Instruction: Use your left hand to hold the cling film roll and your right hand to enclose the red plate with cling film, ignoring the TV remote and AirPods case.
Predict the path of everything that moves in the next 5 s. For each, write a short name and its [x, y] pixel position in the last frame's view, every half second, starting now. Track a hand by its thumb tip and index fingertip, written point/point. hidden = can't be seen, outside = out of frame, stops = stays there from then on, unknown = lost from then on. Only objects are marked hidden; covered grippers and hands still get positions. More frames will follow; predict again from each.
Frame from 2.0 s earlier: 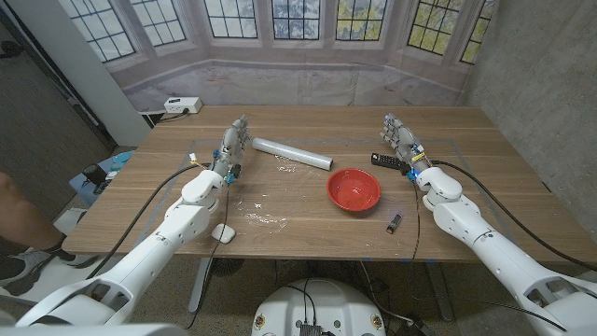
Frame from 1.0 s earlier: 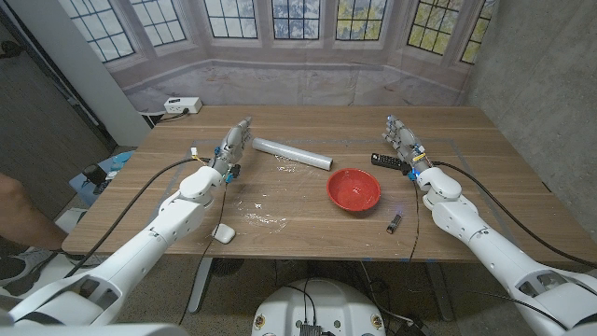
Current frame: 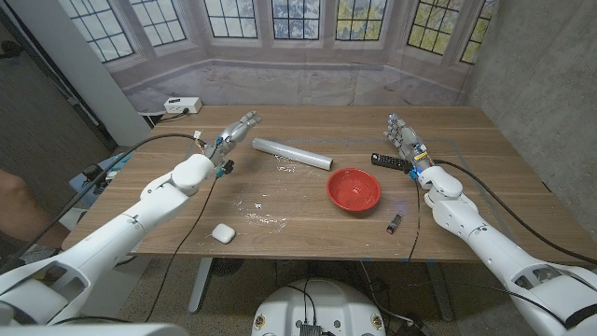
left robot hand: [257, 123]/[257, 113] [266, 122]/[262, 110] [267, 127]/[263, 111] [263, 131]/[262, 111] [260, 135]/[261, 112] [258, 137]/[263, 114] [257, 138]/[266, 116] [256, 138]/[270, 119] [256, 142]/[271, 124] stops

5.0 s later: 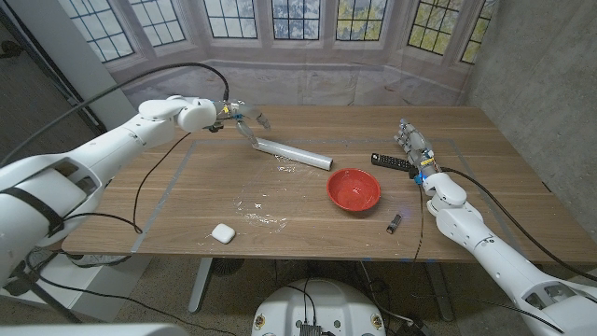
left robot hand: [257, 146]/[270, 129] [261, 148]/[273, 131] [265, 151]/[276, 133] [268, 153]/[279, 136] [270, 154]/[280, 139] [271, 156]/[282, 141] [274, 157]/[281, 142] stops

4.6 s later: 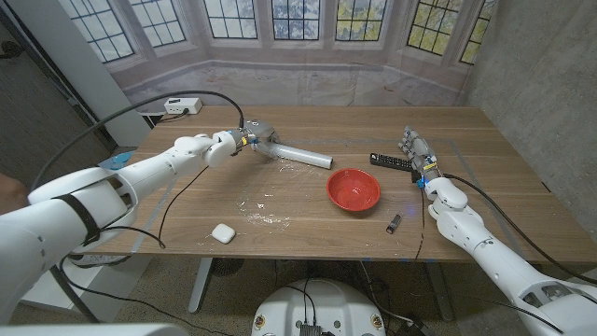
cling film roll: [292, 154] [291, 152] [290, 150] [290, 149] [290, 151] [290, 153] [288, 152] [288, 148] [288, 144] [288, 141] [288, 138]
left robot hand: [277, 158]/[278, 143] [277, 158]/[276, 142] [276, 158]/[275, 142] [276, 158]/[275, 142] [276, 160]/[276, 143] [275, 161]/[275, 143] [271, 160]/[273, 142] [271, 155]/[273, 137] [271, 149]/[273, 132] [272, 146]/[274, 128] [273, 142]/[275, 125]

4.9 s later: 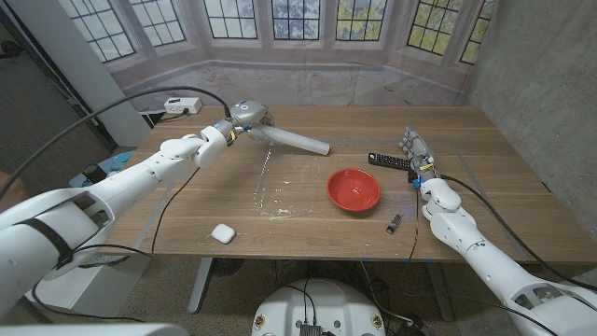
cling film roll: [288, 139] [289, 133] [290, 128] [293, 123] [296, 119] [297, 115] [297, 113] [298, 112] [299, 111] [299, 109] [301, 106]
left robot hand: [272, 144]/[274, 126] [276, 137]/[278, 120] [279, 131]/[281, 114] [282, 127]/[283, 108] [283, 123]/[285, 104] [283, 120]/[285, 101] [282, 119]/[283, 100] [282, 118]/[281, 98] [282, 118]/[280, 97] [284, 118]/[279, 96] [286, 116]/[280, 94]
right robot hand: [404, 141]/[407, 128] [405, 142]/[408, 129] [406, 143]/[409, 130] [407, 144]/[410, 131] [407, 145]/[410, 132] [407, 145]/[409, 132] [407, 137]/[408, 123] [407, 133]/[407, 118] stops

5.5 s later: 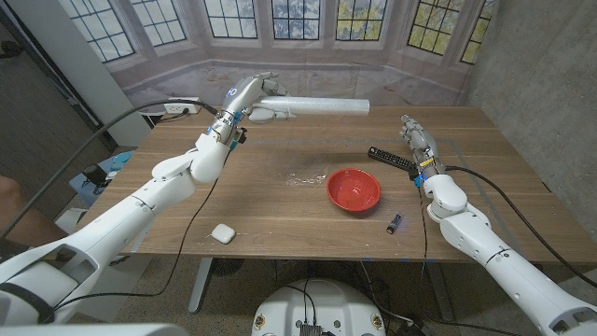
cling film roll: [311, 106] [319, 106] [324, 105] [328, 105] [336, 107] [350, 113] [369, 122] [381, 131] [386, 136] [390, 138] [394, 140]
left robot hand: [295, 116]/[288, 93] [302, 117]/[296, 93] [306, 118]/[301, 95] [310, 119]/[304, 96] [316, 121]/[311, 98] [327, 127]/[323, 104] [343, 136]/[339, 113] [354, 143]/[351, 121] [357, 149]/[353, 127] [359, 152]/[354, 130] [360, 155]/[354, 132]
right robot hand: [405, 131]/[403, 116] [404, 133]/[402, 118] [404, 134]/[400, 119] [404, 135]/[398, 120] [405, 136]/[400, 121] [409, 139]/[404, 123] [412, 143]/[408, 126] [415, 146]/[411, 128] stops

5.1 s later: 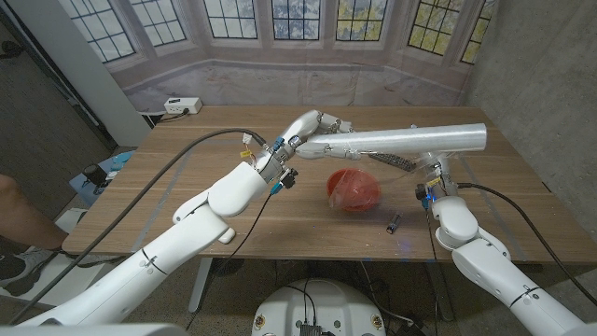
cling film roll: [395, 141] [392, 144] [383, 147] [371, 153] [359, 155] [351, 155] [347, 155] [344, 156] stops
left robot hand: [360, 156]/[354, 133] [359, 159]/[352, 135] [352, 161]/[345, 140] [343, 165]/[335, 145] [334, 166]/[326, 147] [329, 165]/[320, 147] [326, 165]/[317, 147] stops
right robot hand: [416, 145]/[411, 125] [412, 143]/[407, 124] [407, 143]/[402, 124] [402, 145]/[398, 127] [399, 147]/[394, 129] [398, 147]/[393, 130] [401, 148]/[397, 133] [406, 150]/[402, 136] [411, 153]/[409, 142] [412, 155]/[415, 147] [416, 161]/[420, 152]

